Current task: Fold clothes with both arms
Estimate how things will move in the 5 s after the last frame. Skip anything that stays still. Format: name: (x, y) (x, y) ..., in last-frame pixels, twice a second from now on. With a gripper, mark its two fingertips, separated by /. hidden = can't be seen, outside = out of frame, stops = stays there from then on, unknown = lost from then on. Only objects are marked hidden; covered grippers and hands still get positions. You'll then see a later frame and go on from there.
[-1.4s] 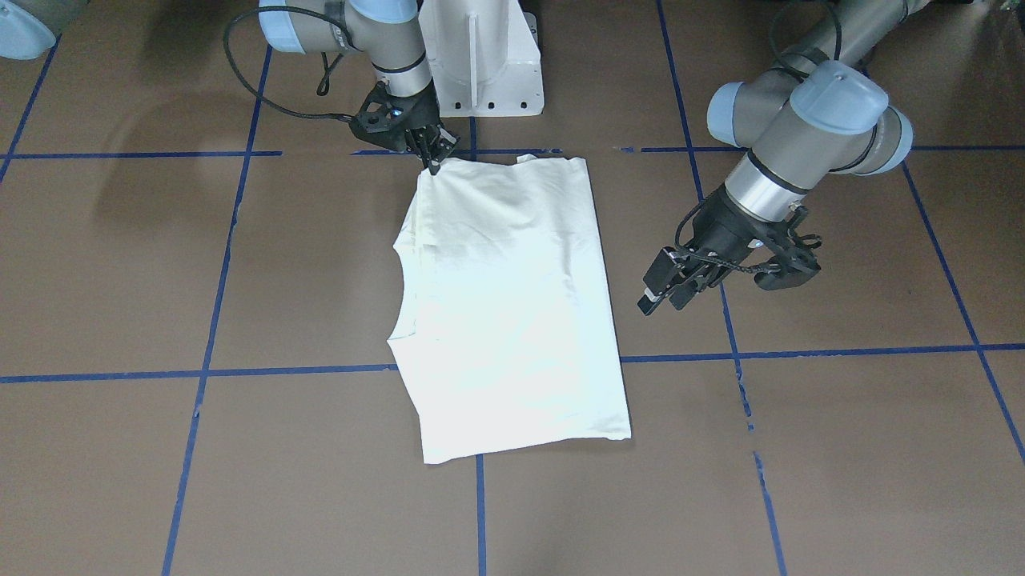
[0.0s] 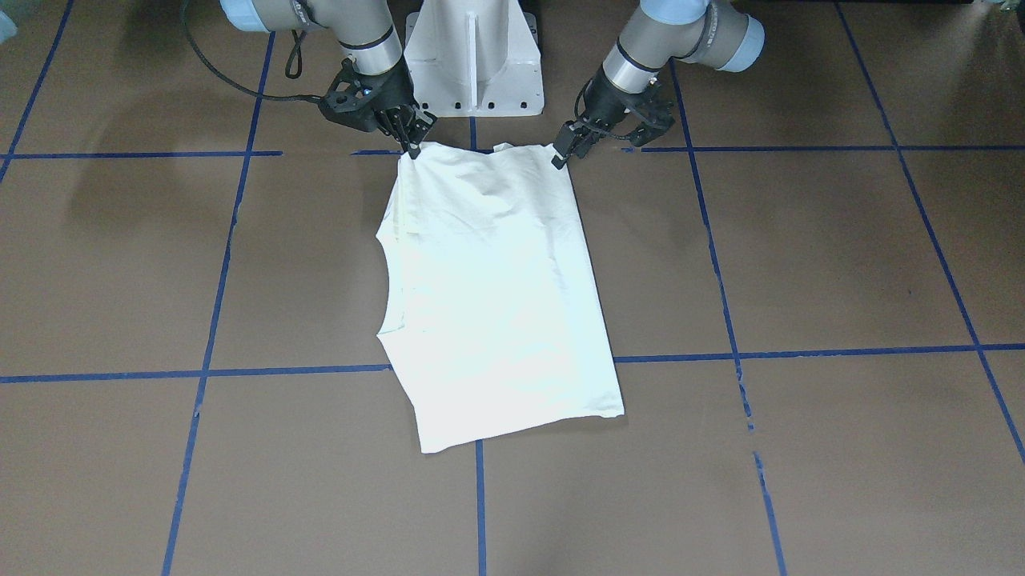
white shirt: (495, 301) (495, 301) (495, 301) (494, 300) (493, 297) (484, 277) (468, 245) (468, 263) (468, 281) (469, 292) (471, 296)
robot's left gripper: (577, 158)/(556, 168) (571, 151)/(552, 159) (568, 148)/(552, 155) (564, 144)/(550, 151) (557, 149)/(556, 149) (553, 123)/(553, 123) (548, 78)/(548, 78) (535, 105)/(535, 105) (557, 201)/(557, 201) (564, 266)/(563, 266) (572, 329)/(570, 329)
robot's right gripper: (415, 158)/(414, 158) (416, 158)/(414, 158) (416, 158)/(414, 157) (416, 158)/(414, 157) (415, 158)/(413, 158) (409, 137)/(407, 136) (403, 96)/(401, 95) (394, 122)/(392, 121) (379, 206)/(377, 205) (378, 257)/(376, 256) (384, 317)/(368, 309)

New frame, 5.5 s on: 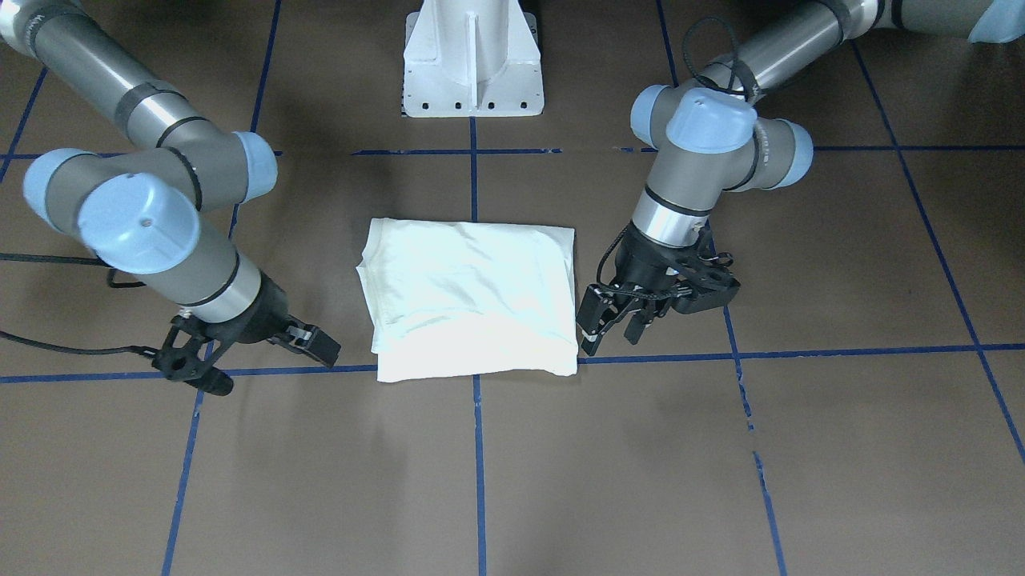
robot's left gripper: (632, 343)/(591, 352) (795, 317)/(738, 311) outside/(977, 255) outside outside outside outside outside outside outside outside
robot's right gripper: (329, 363)/(279, 343) (161, 379)/(103, 365) outside outside outside outside outside outside outside outside outside

